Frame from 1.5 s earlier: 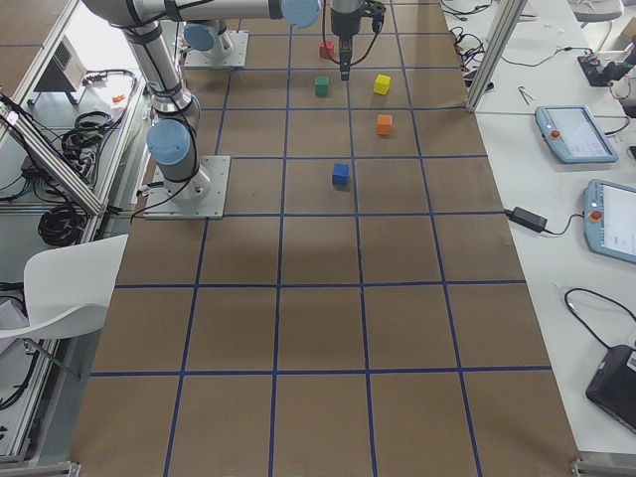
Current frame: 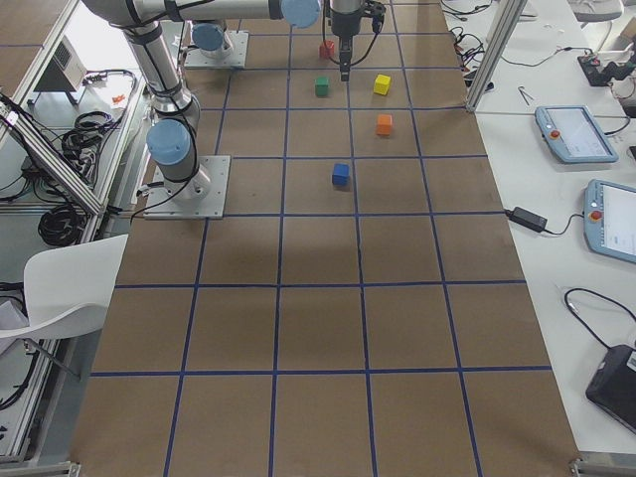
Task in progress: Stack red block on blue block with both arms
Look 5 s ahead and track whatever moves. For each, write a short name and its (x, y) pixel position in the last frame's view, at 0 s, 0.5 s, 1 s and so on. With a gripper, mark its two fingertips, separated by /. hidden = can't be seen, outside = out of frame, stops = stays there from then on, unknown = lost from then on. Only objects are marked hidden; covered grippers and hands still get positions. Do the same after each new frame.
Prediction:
red block: (327, 50) (327, 50) (327, 50) (328, 49) (332, 47) hidden hidden (334, 74) (331, 89) (327, 104) (325, 112)
robot's left gripper: (337, 7)/(329, 19) (327, 22)/(319, 33) (324, 29)/(316, 40) (324, 35)/(318, 46) (328, 39)/(325, 46) (342, 30)/(340, 38) (343, 38)/(343, 46) (330, 69)/(329, 77) (324, 93)/(323, 101) (323, 103)/(323, 111) (325, 96)/(325, 110)

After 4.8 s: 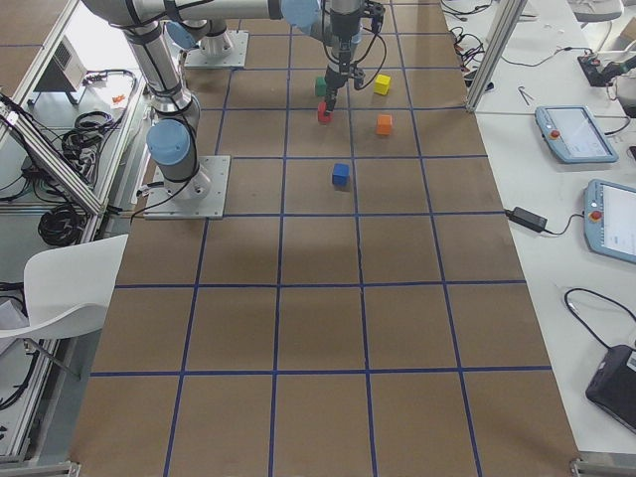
red block: (325, 112) (325, 112) (325, 112) (325, 112) (325, 112) (325, 112) (325, 112) (326, 113) (329, 116) (333, 119) (337, 124)
robot's left gripper: (323, 102)/(323, 112) (332, 84)/(332, 99) (348, 37)/(350, 50) outside outside outside outside outside outside/(344, 2) stops
robot's right gripper: (345, 62)/(344, 81) (344, 62)/(343, 82) (340, 65)/(338, 85) (334, 70)/(330, 88) (332, 81)/(326, 97) (322, 97)/(317, 112) (319, 102)/(315, 117) (318, 107)/(316, 116) (319, 107)/(316, 116) (322, 105)/(320, 114) (330, 118)/(327, 129)

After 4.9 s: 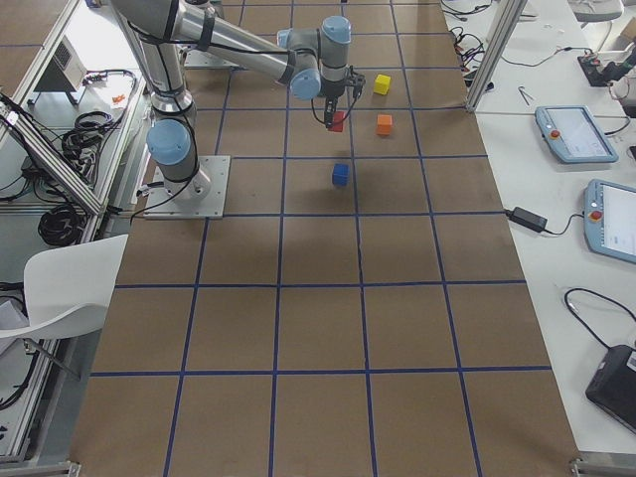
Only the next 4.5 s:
red block: (336, 121) (342, 140) (345, 155) (343, 162) stops
robot's right gripper: (328, 115)/(326, 125) (337, 139)/(335, 150) (337, 153)/(335, 165) (334, 158)/(331, 169) (333, 159)/(330, 170) (335, 158)/(332, 170) (341, 151)/(336, 169) (351, 116)/(348, 136) (350, 67)/(350, 87) (345, 61)/(346, 81)

